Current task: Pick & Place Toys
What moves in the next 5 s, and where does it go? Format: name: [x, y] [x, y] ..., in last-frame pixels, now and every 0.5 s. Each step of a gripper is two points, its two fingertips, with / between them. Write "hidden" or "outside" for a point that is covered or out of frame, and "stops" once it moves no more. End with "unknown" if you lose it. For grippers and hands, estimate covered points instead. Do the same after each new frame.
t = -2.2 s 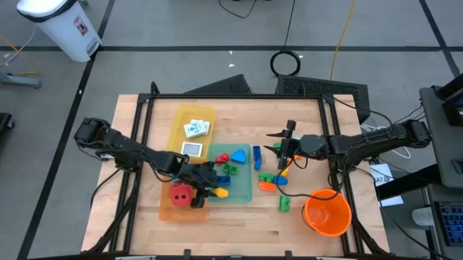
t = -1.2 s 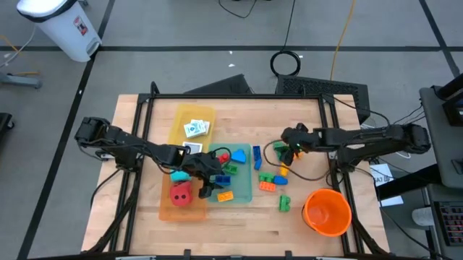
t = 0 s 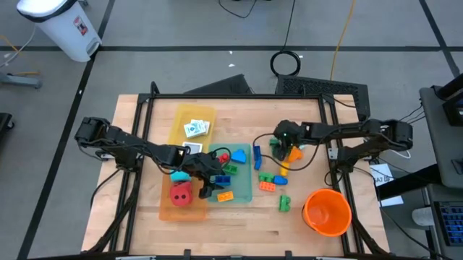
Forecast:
long green brick: [279, 152] [276, 153] [274, 154] [272, 154] [271, 154] [270, 153] [270, 153] [270, 153] [270, 153] [268, 151] [265, 149]
robot's right gripper: [273, 146]/[277, 139] [273, 155]/[277, 147] [273, 159]/[274, 150] [273, 158]/[274, 149] [269, 157]/[273, 149] [269, 157]/[272, 149] [271, 157]/[272, 151] [273, 161]/[274, 150] [273, 159]/[274, 150] [273, 158]/[273, 153] [273, 154]/[272, 150]

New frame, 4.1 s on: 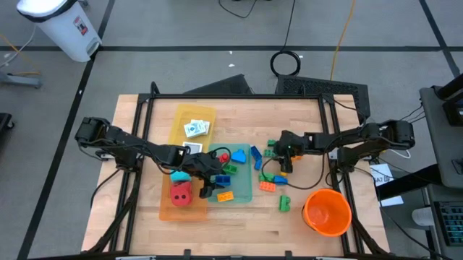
long green brick: [270, 153] [267, 151] [264, 148] [261, 146] [253, 150] [252, 150] [247, 157] [240, 167] [232, 180] [228, 185] [227, 186]
robot's left gripper: [226, 174]/[225, 187] [227, 174]/[226, 187] [233, 165]/[234, 178] [238, 147]/[243, 157] [245, 144]/[250, 154] [253, 148]/[258, 158] [254, 146]/[259, 156] [252, 149]/[254, 152] [232, 184]/[232, 187] [232, 180]/[232, 190] [235, 170]/[236, 181]
robot's right gripper: [273, 159]/[273, 150] [273, 158]/[273, 154] [273, 151]/[273, 147] [266, 147]/[266, 143] [257, 152]/[258, 149] [257, 152]/[257, 148] [257, 152]/[257, 148] [257, 153]/[258, 146] [264, 147]/[266, 140] [262, 146]/[264, 137] [254, 155]/[258, 141]

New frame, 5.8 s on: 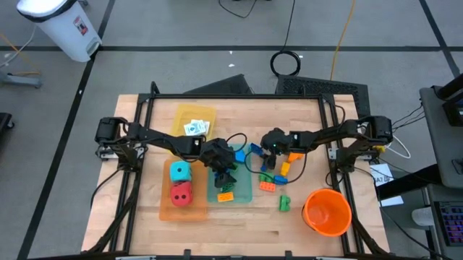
long blue brick: [256, 149] [257, 148] [257, 147] [257, 149] [256, 153] [253, 156] [249, 156] [246, 159] [238, 172] [230, 188] [240, 186]
robot's left gripper: [236, 169]/[236, 181] [236, 169]/[236, 181] [236, 169]/[236, 181] [245, 162]/[247, 174] [249, 149]/[254, 160] [251, 148]/[255, 160] [251, 152]/[253, 158] [250, 155]/[251, 158] [236, 175]/[236, 179] [232, 185]/[231, 190] [236, 173]/[236, 181]
robot's right gripper: [260, 155]/[263, 144] [258, 153]/[260, 144] [258, 154]/[259, 149] [268, 145]/[268, 141] [263, 156]/[263, 152] [255, 159]/[255, 155] [252, 158]/[252, 153] [252, 158]/[253, 151] [262, 153]/[265, 143] [265, 146]/[269, 136] [276, 139]/[284, 128]

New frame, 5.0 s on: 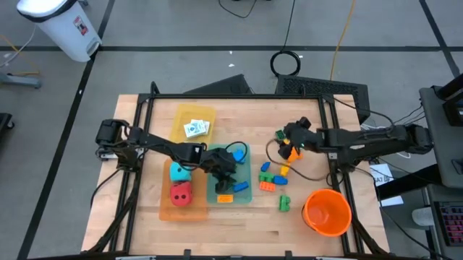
dark green brick: [280, 135] [280, 135] [280, 135] [274, 140] [264, 149] [252, 153] [249, 153] [247, 153] [238, 165] [235, 171] [241, 168]
robot's left gripper: [236, 173]/[236, 181] [236, 170]/[237, 180] [236, 171]/[237, 180] [248, 164]/[248, 174] [250, 148]/[253, 155] [249, 148]/[254, 155] [249, 148]/[253, 154] [248, 149]/[250, 153] [235, 167]/[235, 171] [233, 176]/[233, 180] [236, 168]/[237, 182]
robot's right gripper: [276, 139]/[284, 128] [277, 138]/[285, 130] [277, 138]/[282, 133] [274, 138]/[276, 134] [264, 151]/[264, 146] [252, 155]/[252, 151] [249, 155]/[249, 151] [250, 156]/[250, 150] [261, 152]/[263, 143] [271, 145]/[274, 137] [293, 135]/[302, 128]

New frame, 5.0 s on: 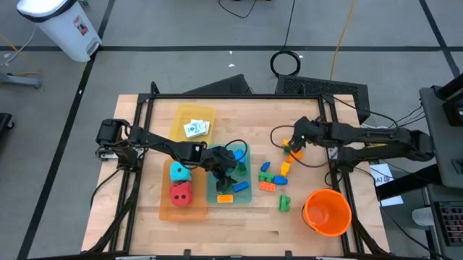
light blue flat brick: hidden [298, 139] [293, 137] [287, 136] [288, 137] [288, 137] [284, 138] [270, 151] [259, 157] [254, 160] [250, 161]
robot's left gripper: [236, 168]/[237, 182] [236, 167]/[238, 182] [237, 166]/[239, 181] [237, 166]/[239, 181] [237, 166]/[239, 181] [237, 165]/[239, 181] [241, 164]/[243, 180] [247, 152]/[250, 169] [249, 151]/[252, 168] [249, 151]/[253, 168] [251, 159]/[252, 165]
robot's right gripper: [293, 135]/[302, 128] [297, 141]/[304, 135] [297, 139]/[301, 135] [277, 128]/[281, 123] [287, 141]/[293, 135] [291, 142]/[294, 138] [284, 134]/[284, 133] [268, 153]/[268, 152] [255, 156]/[255, 155] [250, 162]/[250, 161] [250, 162]/[250, 161]

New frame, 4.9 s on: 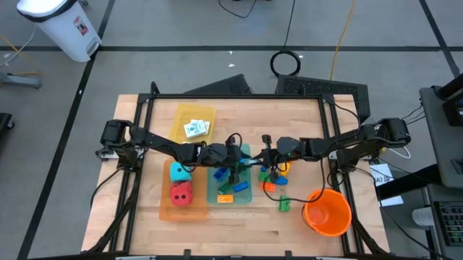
light blue flat brick: [250, 161] [250, 161] [241, 173] [230, 182] [233, 178] stops
yellow rounded block: hidden hidden [283, 144] hidden [283, 144] [283, 144] [283, 144] [280, 143] [272, 146] [262, 160] [252, 161]
robot's left gripper: [251, 157]/[253, 166] [251, 160]/[252, 162] [240, 169]/[240, 172] [229, 178]/[229, 182] [232, 168]/[233, 182] [234, 167]/[235, 182] [234, 167]/[235, 182] [238, 167]/[239, 181] [239, 167]/[240, 181] [246, 155]/[248, 169] [247, 153]/[250, 168]
robot's right gripper: [251, 162]/[250, 161] [250, 162]/[250, 160] [258, 163]/[257, 154] [264, 163]/[263, 152] [279, 147]/[284, 136] [283, 147]/[288, 139] [285, 147]/[287, 142] [283, 145]/[284, 140] [273, 147]/[274, 143] [265, 162]/[264, 157] [255, 164]/[254, 159]

